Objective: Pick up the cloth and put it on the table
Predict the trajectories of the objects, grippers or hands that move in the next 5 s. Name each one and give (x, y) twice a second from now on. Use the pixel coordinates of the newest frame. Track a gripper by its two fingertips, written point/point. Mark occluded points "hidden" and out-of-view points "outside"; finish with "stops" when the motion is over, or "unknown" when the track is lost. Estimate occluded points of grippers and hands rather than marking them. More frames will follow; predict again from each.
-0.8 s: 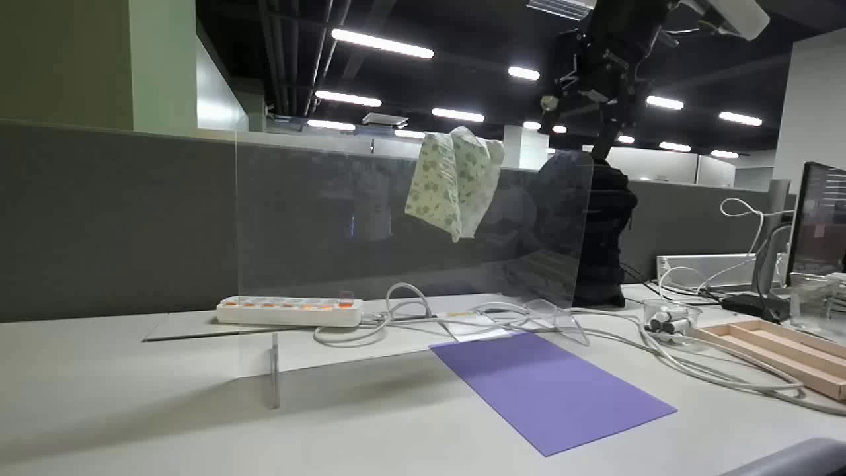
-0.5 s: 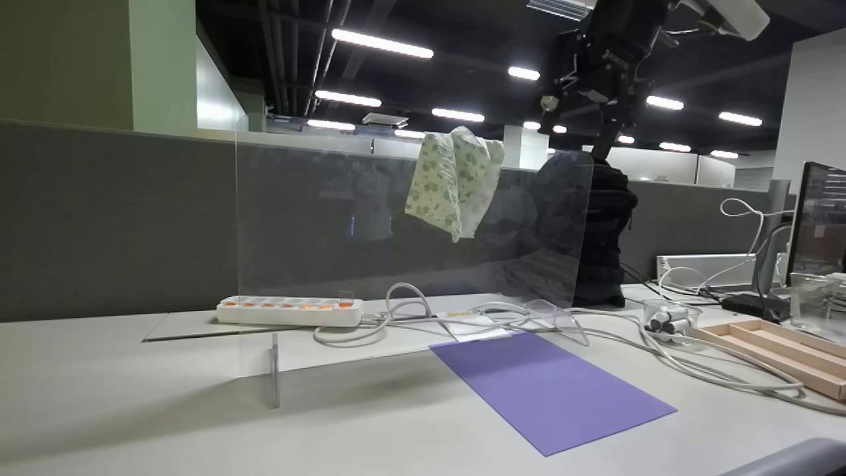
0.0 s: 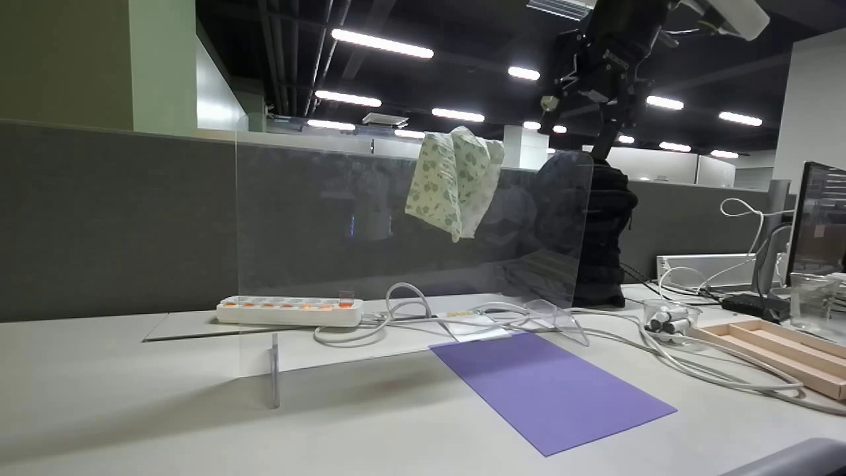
green patterned cloth: (455, 182) (455, 182) (455, 182) (455, 182) (455, 182) (455, 182) (455, 182) (447, 186) (435, 193) (480, 299) (512, 353)
black robot gripper: (543, 132)/(598, 160) (519, 123)/(569, 152) (495, 114)/(540, 143) (484, 108)/(526, 134) (473, 124)/(514, 134) (466, 142)/(500, 142) (474, 148)/(493, 147) (475, 158)/(484, 158) (469, 173)/(475, 175) (506, 233)/(512, 235) (535, 273)/(554, 278)

